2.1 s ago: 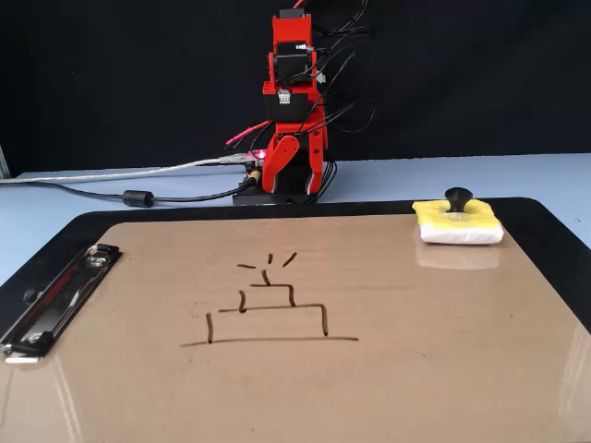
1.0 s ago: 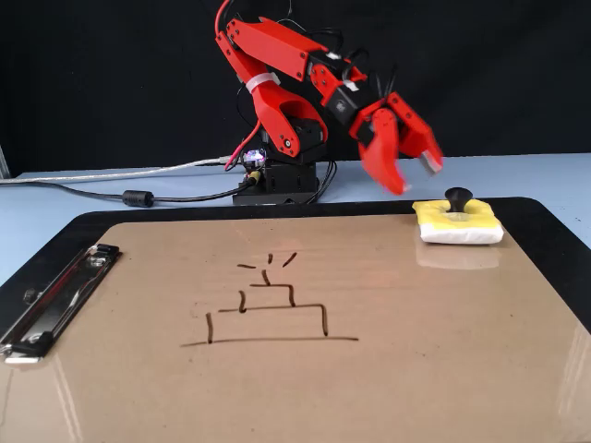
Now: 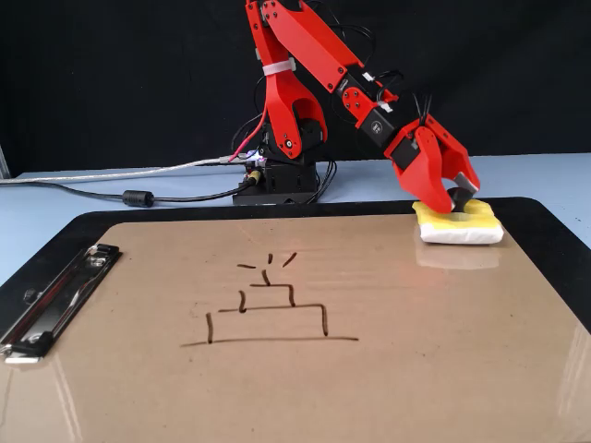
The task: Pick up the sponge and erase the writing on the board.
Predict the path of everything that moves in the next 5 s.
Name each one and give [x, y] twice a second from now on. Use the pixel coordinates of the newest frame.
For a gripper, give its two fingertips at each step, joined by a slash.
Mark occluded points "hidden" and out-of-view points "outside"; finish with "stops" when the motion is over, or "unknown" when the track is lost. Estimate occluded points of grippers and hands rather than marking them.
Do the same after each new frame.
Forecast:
yellow and white sponge with black knob: [458, 221] [458, 221] [435, 209] [325, 187] [251, 202] [232, 245] [197, 278] [179, 308] [187, 331] [223, 335] [276, 241]
red robot gripper: [449, 211]/[475, 192] [456, 219]/[474, 203] [430, 211]/[453, 195] [311, 183]/[339, 177] [232, 195]/[259, 196] [213, 238]/[239, 241] [178, 271]/[204, 276] [157, 299]/[185, 306] [158, 321]/[191, 329] [195, 330]/[226, 332] [258, 240]/[280, 241]

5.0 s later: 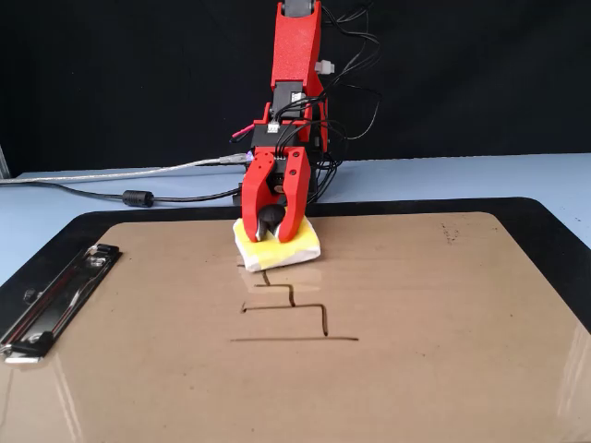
yellow and white sponge with black knob: [276, 241] [254, 258] [252, 236] [256, 236] [271, 237] [289, 240] [290, 249] [277, 249] [246, 296] [252, 339] [281, 276]
red robot gripper: [258, 240]/[280, 241] [232, 257]/[256, 259] [233, 235]/[255, 238] [237, 235]/[258, 238] [252, 236]/[273, 237] [272, 240]/[294, 240] [272, 248]/[295, 248] [258, 249]/[280, 250] [222, 293]/[249, 295] [226, 338]/[255, 339] [261, 277]/[285, 277]

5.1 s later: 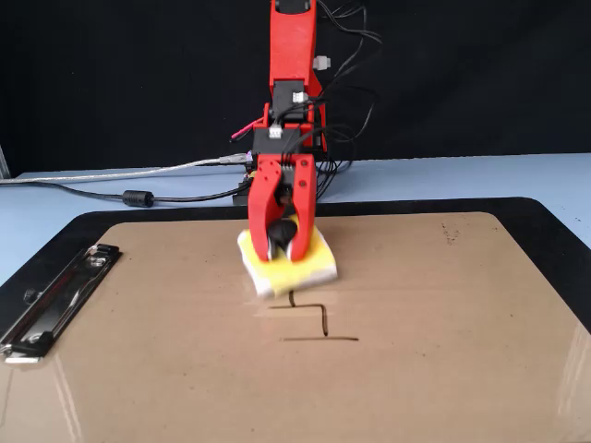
yellow and white sponge with black knob: [287, 258] [309, 251] [296, 248] [273, 246] [285, 236] [289, 250] [296, 245] [299, 236] [291, 245] [298, 236] [303, 274]
red robot gripper: [269, 259]/[292, 259] [295, 254]/[317, 252] [280, 250]/[302, 249] [254, 246]/[276, 247] [268, 236]/[289, 237] [271, 251]/[293, 251] [281, 246]/[302, 245] [284, 237]/[304, 236] [273, 246]/[295, 245] [282, 237]/[303, 236] [285, 275]/[309, 273]

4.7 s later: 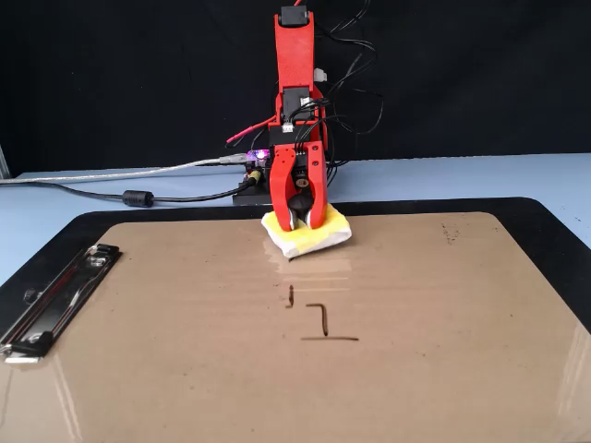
yellow and white sponge with black knob: [306, 228] [301, 305] [300, 269] [311, 327] [346, 342] [342, 304] [312, 272] [282, 241] [289, 247] [345, 291] [365, 275]
red robot gripper: [291, 230]/[311, 227] [282, 305]/[307, 304] [282, 270]/[305, 269] [291, 328]/[319, 326] [330, 345]/[359, 342] [327, 306]/[354, 302] [296, 273]/[320, 272] [266, 241]/[286, 241] [272, 248]/[294, 249] [333, 294]/[358, 291] [354, 279]/[380, 274]

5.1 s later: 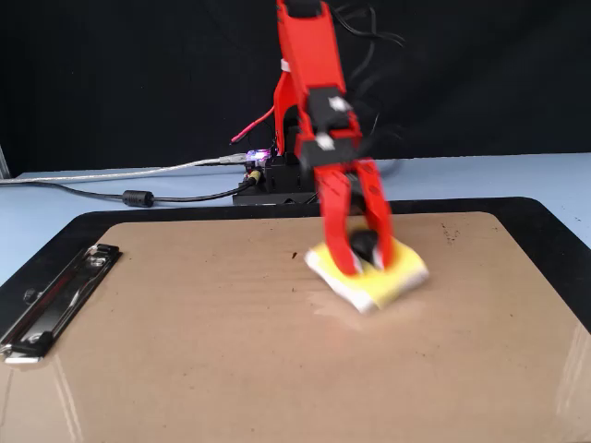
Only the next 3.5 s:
yellow and white sponge with black knob: [367, 269] [298, 231] [289, 238] [353, 233] [418, 228] [469, 224] stops
red robot gripper: [356, 273]/[381, 268] [285, 233]/[306, 232] [274, 238]/[295, 239] [287, 219]/[317, 218] [301, 201]/[339, 196] [308, 186]/[351, 180] [290, 190]/[317, 187] [273, 194]/[283, 193]

